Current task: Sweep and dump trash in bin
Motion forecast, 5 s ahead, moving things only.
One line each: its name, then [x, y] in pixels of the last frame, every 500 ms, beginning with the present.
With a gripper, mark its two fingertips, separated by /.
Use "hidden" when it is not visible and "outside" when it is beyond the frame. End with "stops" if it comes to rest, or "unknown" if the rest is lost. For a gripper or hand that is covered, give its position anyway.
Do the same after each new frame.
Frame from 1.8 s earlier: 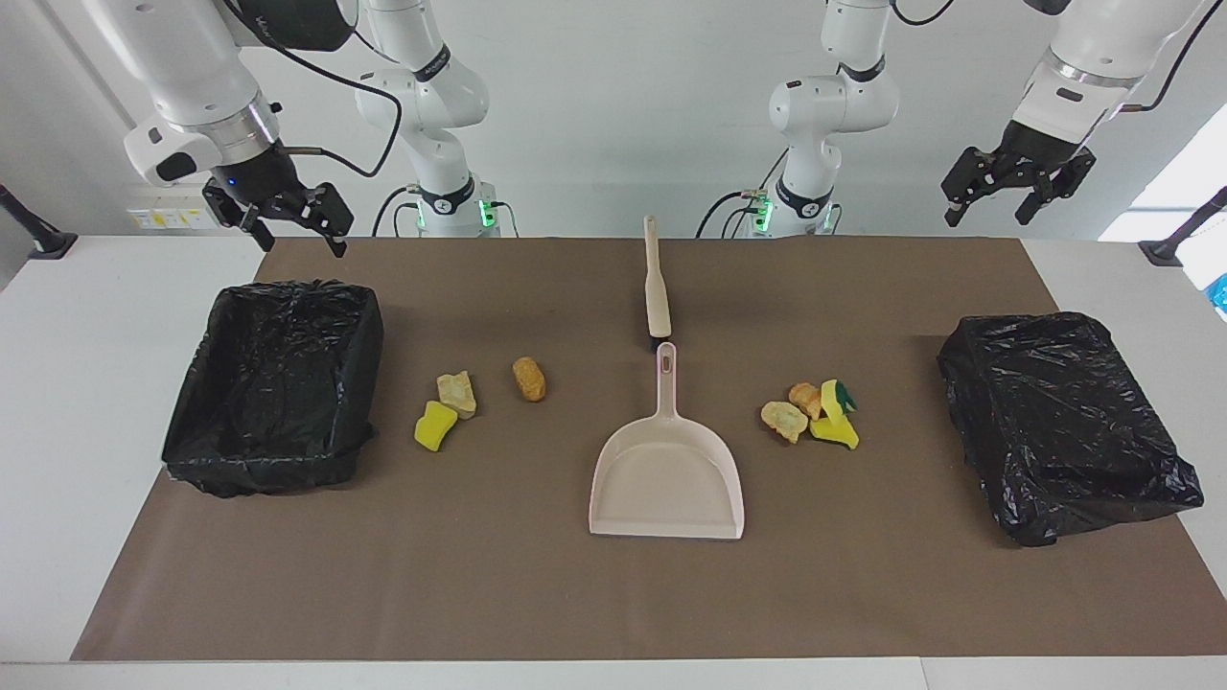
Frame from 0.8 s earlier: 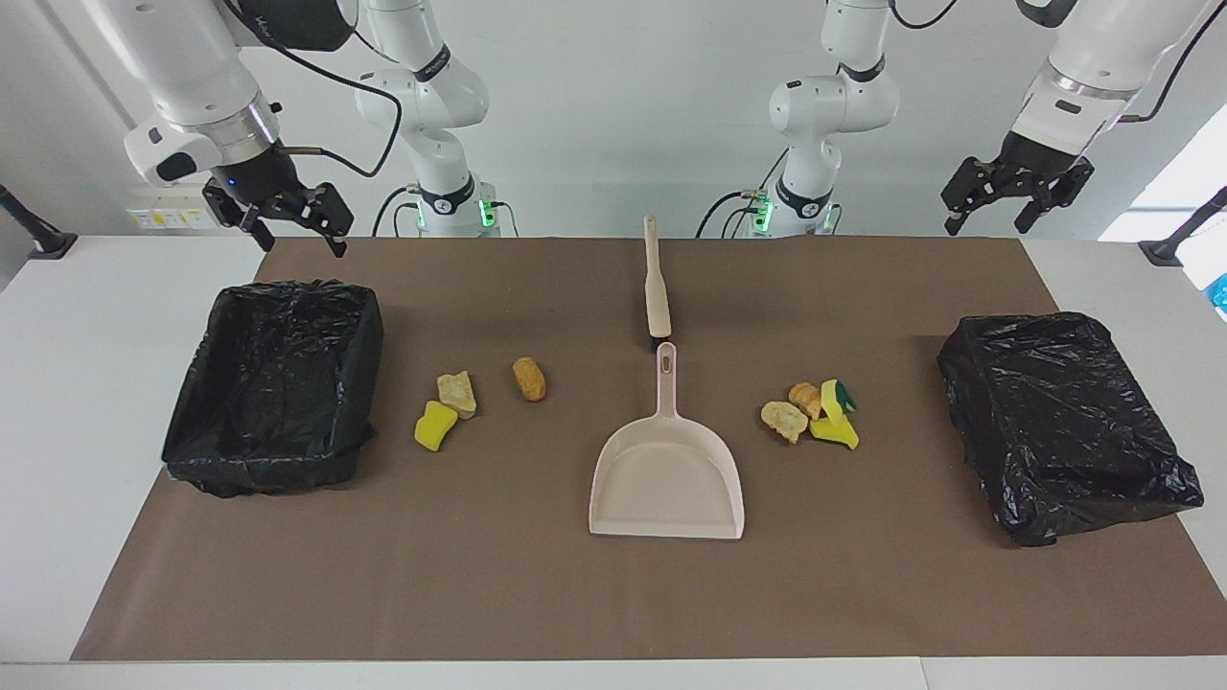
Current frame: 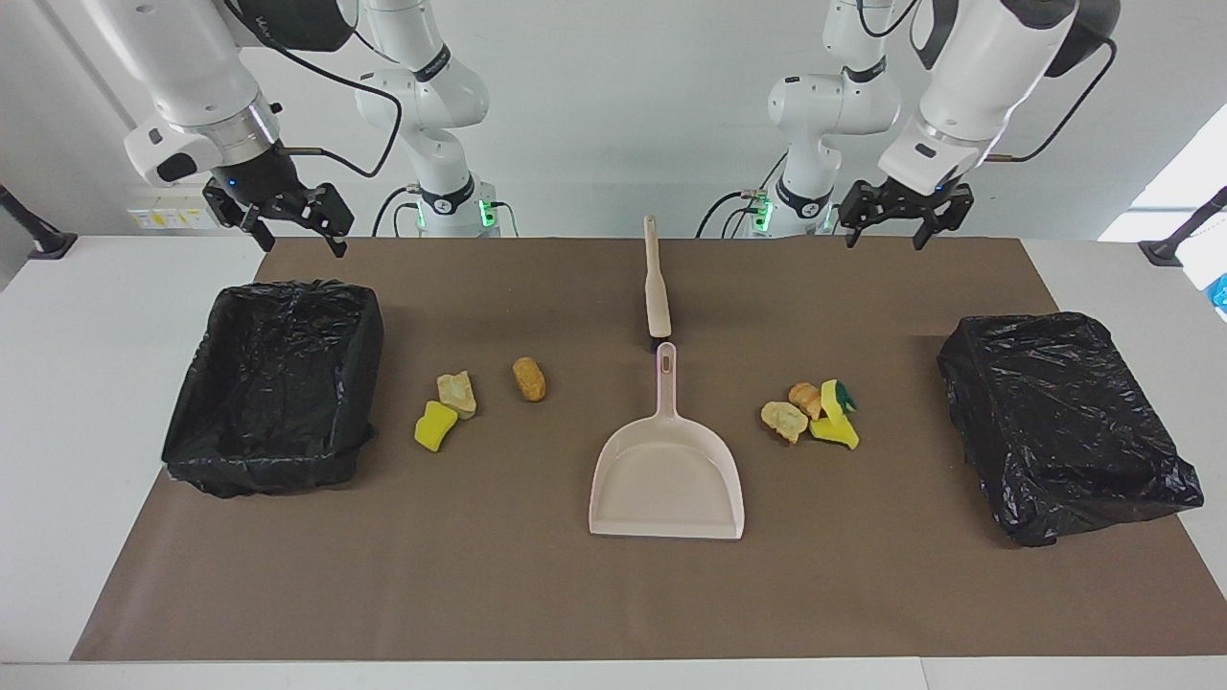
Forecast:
beige hand brush: [656, 286] [656, 286] [656, 286] [656, 286] [656, 286] [656, 286] [659, 289] [710, 296] [812, 317] [902, 366] [909, 410]
robot's left gripper: [855, 243]/[917, 244] [757, 244]/[814, 246] [702, 248]/[755, 249] [643, 248]/[690, 248] [634, 256]/[678, 256] [627, 251]/[668, 252] [647, 255]/[659, 255] [683, 258]/[696, 257] [790, 262]/[804, 260] [881, 316]/[896, 315] [886, 355]/[902, 354]
robot's right gripper: [272, 247]/[339, 252] [272, 247]/[339, 252] [273, 247]/[340, 253] [274, 246]/[341, 251] [275, 245]/[341, 251] [275, 246]/[342, 251] [277, 246]/[343, 251] [299, 256]/[367, 259] [409, 299]/[475, 298] [540, 354]/[600, 357] [618, 372]/[673, 378]

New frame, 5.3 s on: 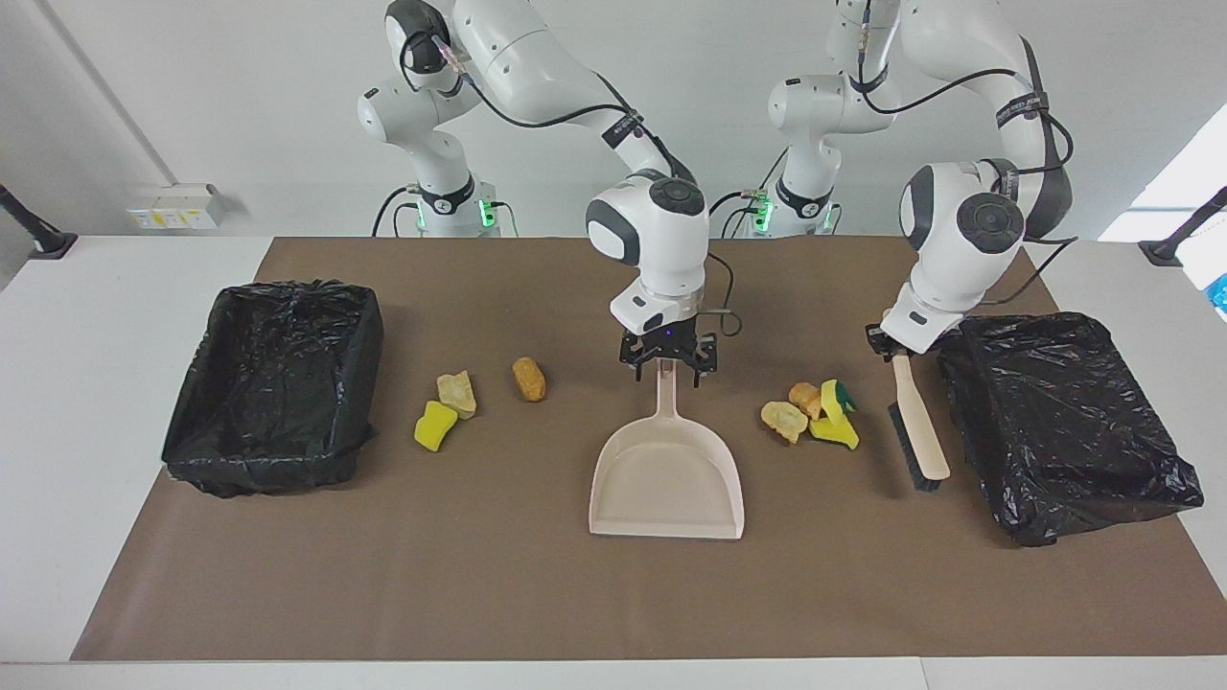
beige hand brush: [914, 414] [918, 416] [918, 418] [913, 418] [898, 411] [860, 396] [808, 382] [746, 365] [701, 347] [704, 334] [760, 367]
pale pink dustpan: [665, 464] [665, 464] [666, 463] [662, 455] [636, 428] [607, 404] [603, 399] [625, 399] [641, 397] stops
pale bread piece: [784, 420] [784, 420] [784, 420] [784, 420] [784, 420] [771, 420] [744, 421] [695, 416] [699, 426] stops
small croissant: [805, 399] [805, 399] [805, 399] [805, 399] [805, 399] [788, 396] [753, 390] [698, 375] [651, 372] stops
yellow and green sponge piece: [836, 399] [836, 399] [836, 399] [836, 399] [836, 399] [818, 396] [780, 390] [719, 373] [679, 367] stops
yellow sponge piece: [834, 429] [834, 429] [834, 429] [834, 429] [834, 429] [819, 426] [787, 421] [725, 404] [676, 397] stops
robot's left gripper: [888, 359]/[904, 358] [895, 359]/[910, 358] [895, 361]/[910, 361] [894, 361]/[910, 361] [877, 359]/[892, 359] [845, 344]/[859, 342] [785, 334]/[799, 332] [722, 318]/[735, 318] [675, 300]/[688, 300] [676, 277]/[690, 277] [737, 313]/[751, 312]
robot's right gripper: [641, 379]/[693, 385] [645, 384]/[685, 388] [649, 380]/[676, 383] [642, 377]/[659, 375] [570, 336]/[587, 328] [506, 374]/[514, 359] [517, 382]/[520, 366] [540, 391]/[543, 376] [556, 393]/[557, 378] stops

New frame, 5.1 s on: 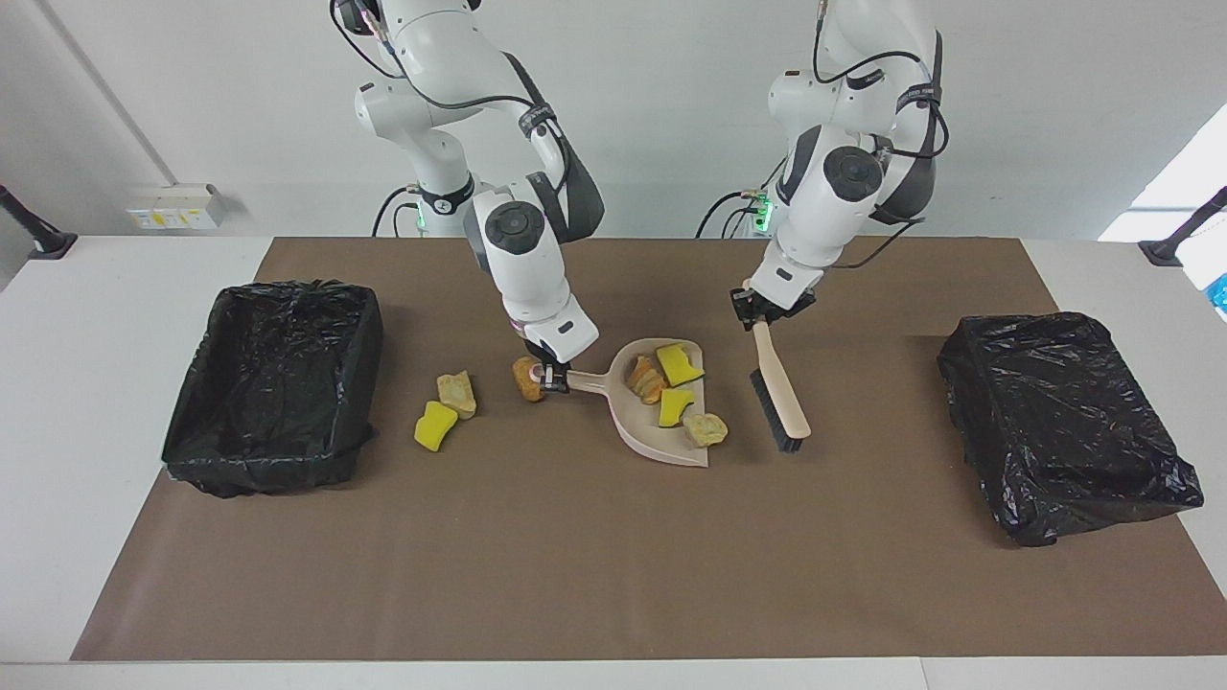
beige hand brush: [776, 380] [740, 395] [710, 379] [759, 356] [785, 316] [728, 298] [672, 307] [647, 308] stops
pale pink dustpan: [648, 399] [648, 399] [648, 399] [644, 400] [617, 408] [520, 417] [415, 402] [304, 375] [229, 350] [201, 326] [188, 309]
pale bread piece: [706, 429] [703, 428] [680, 419] [672, 420] [647, 429] [551, 441] [439, 431] [326, 406] [256, 385] [272, 396] [307, 418]
small croissant: [646, 380] [646, 380] [639, 380] [634, 381] [606, 389] [514, 395] [413, 378] [309, 351] [246, 329] [259, 333] [288, 347]
yellow and green sponge piece: [679, 364] [679, 364] [669, 363] [664, 365] [638, 373] [551, 380] [455, 364] [354, 341] [289, 322] [295, 329] [313, 347]
yellow sponge piece: [675, 404] [675, 404] [662, 407] [655, 411] [627, 419] [530, 430] [421, 414] [310, 388] [245, 364] [258, 367] [284, 381]
robot's left gripper: [747, 329]/[761, 328] [720, 348]/[734, 348] [685, 325]/[699, 325] [736, 313]/[750, 313] [772, 257]/[787, 258] [724, 240]/[739, 241] [647, 271]/[660, 271] [636, 265]/[649, 266] stops
robot's right gripper: [563, 392]/[565, 376] [563, 392]/[565, 376] [563, 392]/[565, 376] [562, 392]/[564, 377] [528, 406]/[530, 389] [419, 409]/[424, 391] [307, 396]/[315, 378] [179, 354]/[191, 336] [106, 321]/[118, 304] [72, 296]/[81, 277] [52, 257]/[63, 238]

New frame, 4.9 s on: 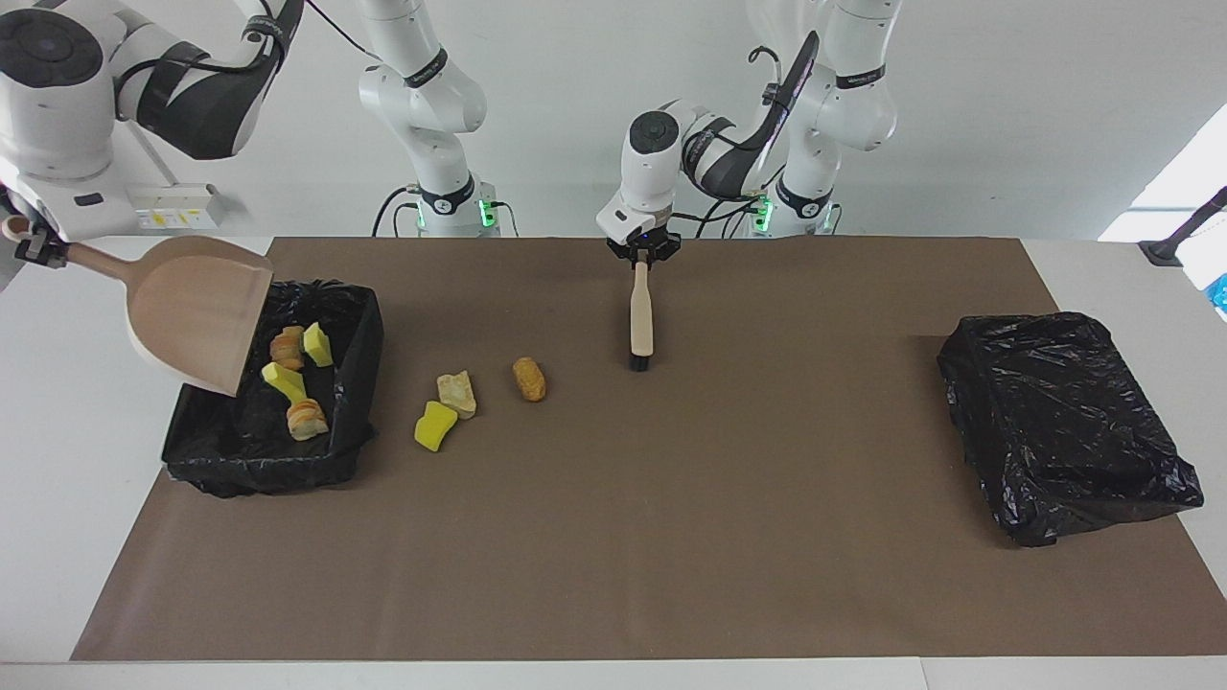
pale pink dustpan: [184, 307] [209, 319] [310, 362] [425, 430] [525, 486] [621, 508] [653, 514] stops
robot's left gripper: [632, 267]/[645, 268] [619, 264]/[661, 267] [630, 273]/[677, 273] [697, 288]/[747, 283] [812, 307]/[864, 302] [883, 317]/[937, 312] [924, 356]/[982, 351] [893, 358]/[956, 356] [849, 369]/[909, 364] [819, 370]/[880, 368] [728, 405]/[787, 405]
robot's right gripper: [54, 261]/[65, 242] [78, 268]/[90, 250] [193, 302]/[209, 286] [345, 360]/[362, 346] [460, 400]/[479, 391] [594, 415]/[613, 412] [628, 419]/[667, 418] [621, 360]/[675, 360] [611, 290]/[659, 291] [609, 262]/[650, 266] [619, 262]/[649, 264]

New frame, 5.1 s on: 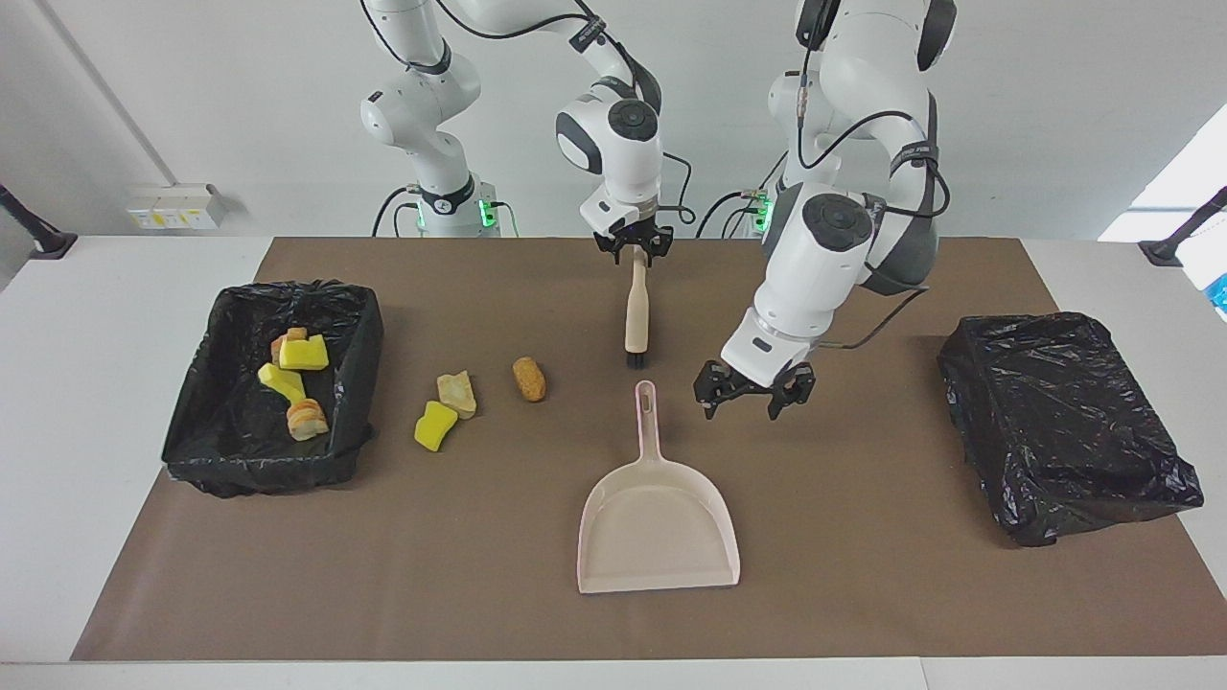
beige hand brush: [637, 303] [634, 302] [609, 299] [539, 305] [453, 329] [414, 351] [443, 358] [483, 356] [473, 348] [493, 354] [507, 354]
pale pink dustpan: [656, 514] [656, 514] [656, 514] [656, 514] [659, 515] [679, 504] [703, 458] [720, 395] [724, 342] [728, 338] [715, 334]
yellow sponge piece: [435, 426] [435, 426] [435, 426] [435, 426] [435, 426] [435, 426] [463, 421] [506, 414] [537, 405] stops
pale yellow food chunk: [456, 393] [456, 393] [456, 393] [456, 393] [456, 393] [456, 393] [482, 389] [522, 381] [547, 371] stops
golden brown nugget: [529, 378] [529, 378] [529, 378] [529, 378] [529, 378] [529, 378] [535, 376] [548, 370] [572, 356] stops
robot's left gripper: [714, 413]/[772, 413] [635, 411]/[690, 414] [630, 418]/[681, 417] [628, 417]/[664, 416] [635, 421]/[654, 420] [661, 416]/[679, 416] [695, 363]/[713, 367] [771, 310]/[787, 319] [782, 268]/[794, 279] stops
robot's right gripper: [619, 262]/[649, 264] [626, 261]/[646, 263] [621, 256]/[633, 257] [546, 251]/[559, 255] [459, 277]/[474, 279] [403, 296]/[418, 296] [422, 314]/[436, 314] [490, 302]/[504, 300] [464, 291]/[478, 289] [482, 301]/[495, 299] [508, 301]/[522, 300]

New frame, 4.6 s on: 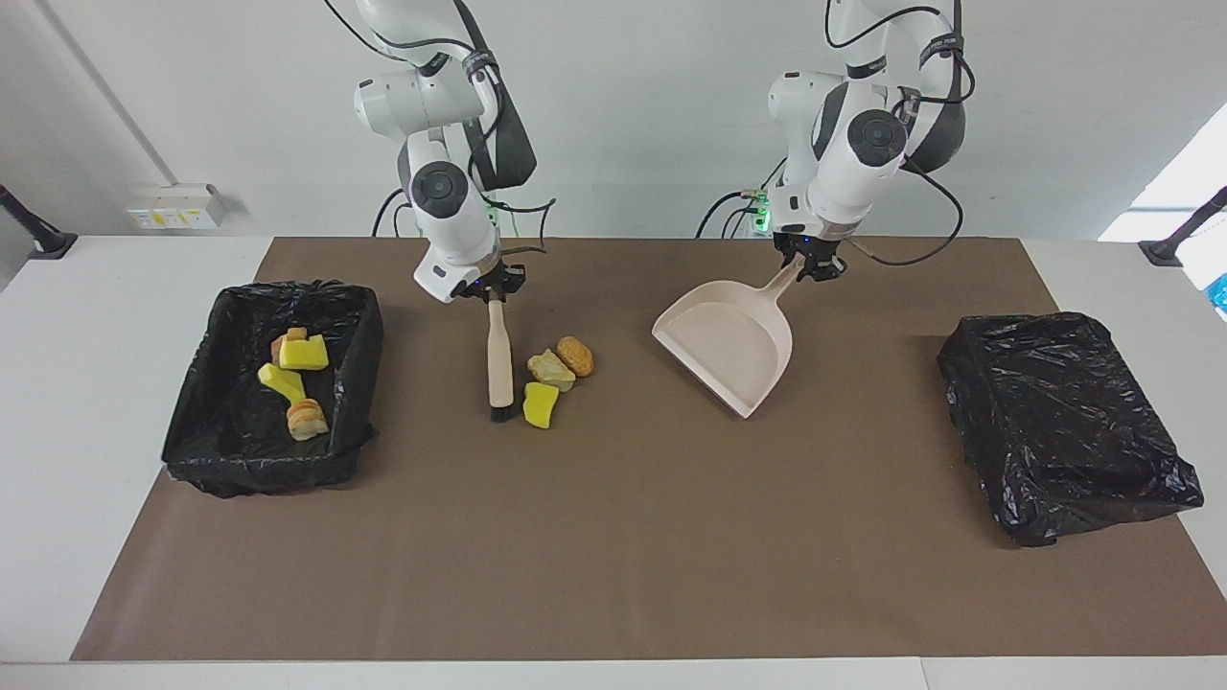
beige hand brush: [498, 355] [508, 354] [518, 353] [518, 353] [532, 351] [590, 340] [647, 323] [613, 306] [582, 296] [596, 298] [627, 290]
pale pink dustpan: [729, 339] [712, 333] [696, 327] [694, 328] [688, 336] [684, 339] [684, 341] [684, 341] [694, 352] [727, 358] [823, 348]
yellow sponge piece: [541, 404] [543, 403] [544, 402] [544, 402] [560, 402] [615, 395] [670, 384] [670, 384] [687, 397] [733, 407] [841, 399]
pale yellow food chunk: [550, 370] [551, 370] [552, 370] [552, 370] [565, 367] [623, 361] [685, 353] [688, 352] [700, 363] [738, 368] [836, 357]
golden brown nugget: [575, 355] [575, 355] [575, 355] [575, 355] [584, 353] [630, 338] [674, 317] [673, 312] [681, 323] [709, 328] [797, 316]
robot's left gripper: [787, 268]/[800, 278] [786, 275]/[799, 285] [773, 283]/[781, 295] [772, 289]/[778, 302] [762, 293]/[769, 306] [756, 298]/[764, 311] [756, 299]/[764, 311] [756, 299]/[764, 311] [764, 304]/[773, 317] [790, 304]/[801, 317] [897, 282]/[911, 296]
robot's right gripper: [489, 300]/[502, 299] [508, 301]/[522, 300] [509, 301]/[522, 300] [509, 302]/[523, 301] [513, 302]/[526, 301] [579, 300]/[591, 298] [639, 281]/[652, 277] [599, 258]/[612, 256] [562, 245]/[576, 243] [576, 251]/[590, 250] [624, 247]/[637, 247]

